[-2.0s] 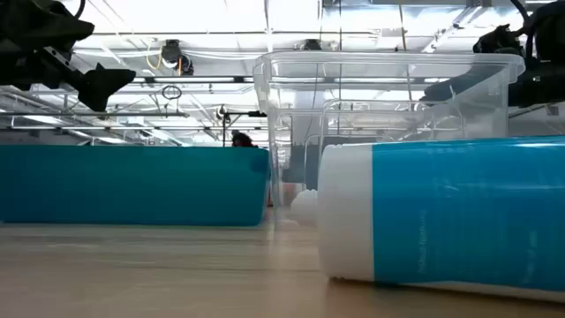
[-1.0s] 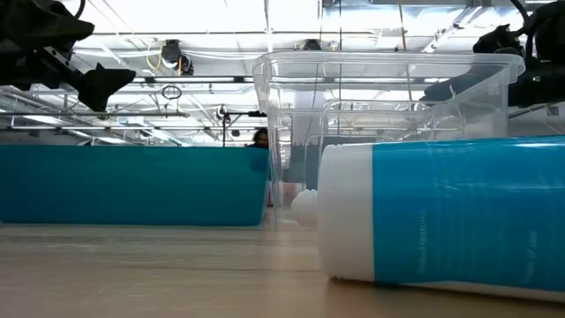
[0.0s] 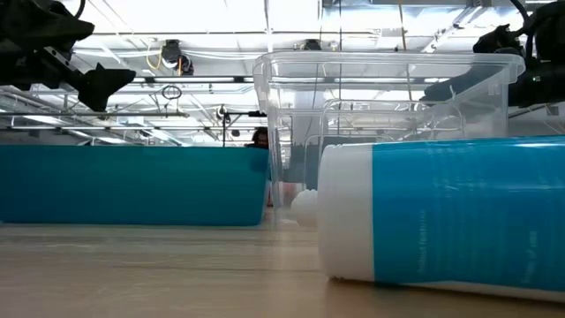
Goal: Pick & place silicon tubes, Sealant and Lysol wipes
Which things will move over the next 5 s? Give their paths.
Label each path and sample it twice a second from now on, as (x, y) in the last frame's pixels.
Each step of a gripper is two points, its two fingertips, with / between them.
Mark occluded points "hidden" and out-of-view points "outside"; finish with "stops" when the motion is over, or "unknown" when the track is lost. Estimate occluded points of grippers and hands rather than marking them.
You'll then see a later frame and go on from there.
blue and white sealant tube: (446, 214) (446, 214) (446, 214) (446, 214) (446, 214) (446, 214) (446, 214) (446, 214) (446, 214) (446, 214) (383, 193)
robot's right gripper: (421, 101)/(416, 108) (421, 101)/(416, 108) (420, 101)/(416, 108) (421, 101)/(416, 108) (421, 101)/(416, 108) (420, 92)/(417, 114) (423, 64)/(416, 89) outside outside outside outside

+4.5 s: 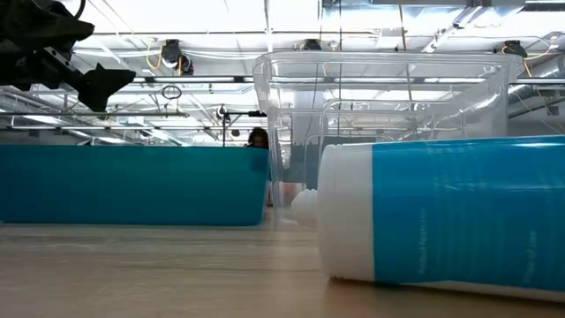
blue and white sealant tube: (446, 214) (383, 193) (320, 172) (282, 159) hidden hidden (353, 56) (353, 66) (353, 67) (383, 177) (388, 195)
teal plastic tray: (132, 185) hidden hidden hidden hidden (132, 185) (132, 185) (132, 185) (132, 185) (117, 185) (115, 185)
robot's right gripper: outside outside outside outside outside outside (383, 46)/(380, 45) (383, 55)/(380, 56) (382, 51)/(380, 56) (380, 41)/(379, 58) (388, 9)/(374, 39)

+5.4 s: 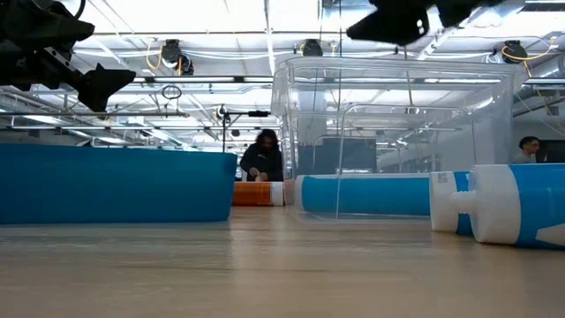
robot's right gripper: outside/(347, 18) outside outside/(522, 71) outside outside outside outside outside/(545, 216) stops

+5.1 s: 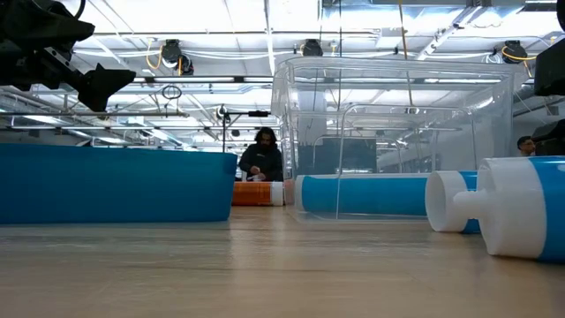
robot's right gripper: outside/(545, 215) outside/(544, 214) outside/(544, 214) outside/(543, 213) outside/(543, 213) outside/(550, 215) outside/(559, 216) outside/(559, 216) outside/(559, 216) outside/(553, 214) outside/(546, 210)

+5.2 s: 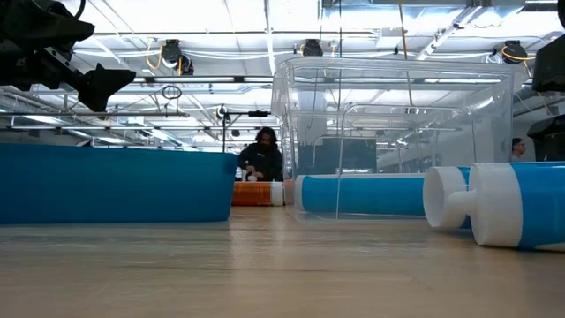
blue and white sealant tube: (501, 198) (499, 148) (498, 86) (499, 37) hidden hidden hidden (369, 7) (355, 78) (368, 115) (372, 121)
blue and white sealant tube: (521, 206) (527, 209) (537, 212) (545, 215) stops
robot's right gripper: outside/(545, 210) outside/(544, 174) outside/(532, 125) outside/(524, 73) outside outside outside outside (339, 75)/(340, 77) (351, 112)/(353, 111) (356, 118)/(358, 117)

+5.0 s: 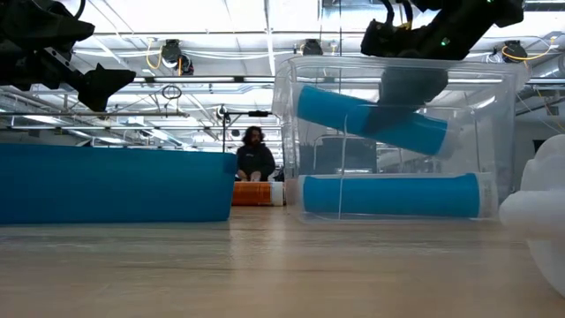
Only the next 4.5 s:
blue and white sealant tube: (372, 121) (377, 124) (373, 139) (366, 160) stops
robot's right gripper: (356, 118)/(358, 117) (360, 121)/(361, 121) (358, 118)/(359, 118) (336, 66)/(334, 81) outside outside outside outside outside outside

